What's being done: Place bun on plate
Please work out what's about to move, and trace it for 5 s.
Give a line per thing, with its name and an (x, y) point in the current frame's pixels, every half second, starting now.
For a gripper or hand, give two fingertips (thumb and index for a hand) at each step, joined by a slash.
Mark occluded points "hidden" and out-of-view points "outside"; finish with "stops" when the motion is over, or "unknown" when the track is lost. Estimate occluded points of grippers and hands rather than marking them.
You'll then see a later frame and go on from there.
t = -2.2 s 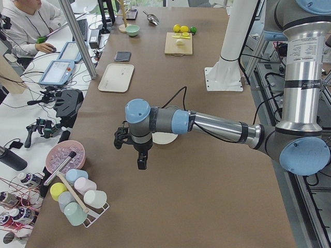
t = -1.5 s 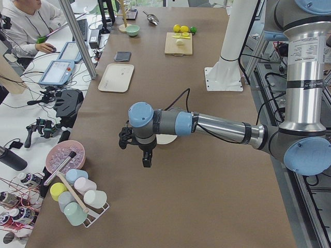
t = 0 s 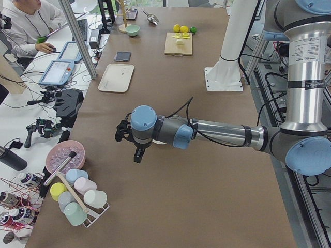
round cream plate: (163, 132) (163, 132) (163, 132) (163, 130) (163, 129) (160, 119) (157, 107) (154, 96) (160, 89) (166, 82) (170, 77)
hand on the left: (51, 47)/(55, 49) (51, 47)/(55, 49) (51, 47)/(55, 48) (51, 47)/(56, 48) (51, 47)/(56, 48) (47, 41)/(51, 43) (42, 35)/(45, 38) (38, 30)/(40, 33) (42, 30)/(45, 32) (46, 30)/(50, 32) (49, 29)/(53, 32)
robot's left gripper: (139, 158)/(145, 141) (143, 153)/(149, 137) (151, 151)/(155, 136) (156, 154)/(159, 140) (160, 150)/(162, 138) (160, 147)/(162, 140) (160, 136)/(160, 135) (152, 112)/(152, 111) (159, 92)/(159, 92) (169, 86)/(169, 86) (170, 86)/(170, 82)
robot's right gripper: outside (167, 1)/outside (167, 11)/(166, 7) (168, 21)/(167, 17) (169, 25)/(168, 21) stops

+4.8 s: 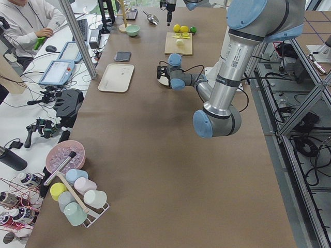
small white bun: (180, 42) (180, 42) (180, 42) (180, 42) (180, 42) (179, 43) (176, 48) (172, 52) (170, 57) (170, 65) (170, 73)
robot's left gripper: (170, 85)/(170, 84) (168, 85)/(168, 75) (163, 87)/(164, 75) (162, 87)/(163, 76) (162, 87)/(162, 76) (161, 87)/(162, 76) (159, 87)/(159, 76) (145, 99)/(146, 87) (131, 131)/(134, 117) (136, 167)/(140, 150) (141, 175)/(144, 158)
robot's right gripper: (168, 26)/(168, 22) (167, 33)/(167, 29) (171, 39)/(171, 34) (178, 42)/(178, 36) (179, 43)/(179, 38) (179, 44)/(179, 40) (178, 43)/(178, 42) (171, 49)/(171, 48) (170, 59)/(170, 59) (170, 71)/(170, 70) (170, 75)/(171, 70)

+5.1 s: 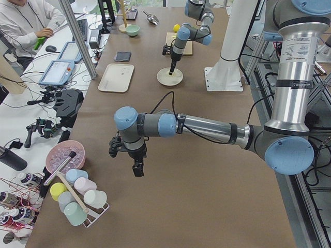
hand on the left: (49, 29)/(53, 32) (49, 29)/(53, 32) (49, 29)/(53, 32) (46, 30)/(50, 33) (40, 32)/(44, 37) (34, 34)/(38, 40) (36, 37)/(39, 41) (37, 40)/(41, 43) (38, 42)/(42, 45) stops
robot's left gripper: (142, 175)/(144, 158) (142, 177)/(145, 160) (147, 181)/(148, 163) (150, 180)/(150, 162) (150, 180)/(150, 161) (150, 180)/(150, 161) (150, 179)/(150, 161) (150, 180)/(150, 161) (152, 181)/(152, 163) stops
robot's right gripper: (170, 75)/(171, 69) (168, 73)/(170, 66) (159, 60)/(161, 54) (150, 31)/(150, 25) (159, 9)/(158, 4) (174, 3)/outside (178, 3)/outside stops

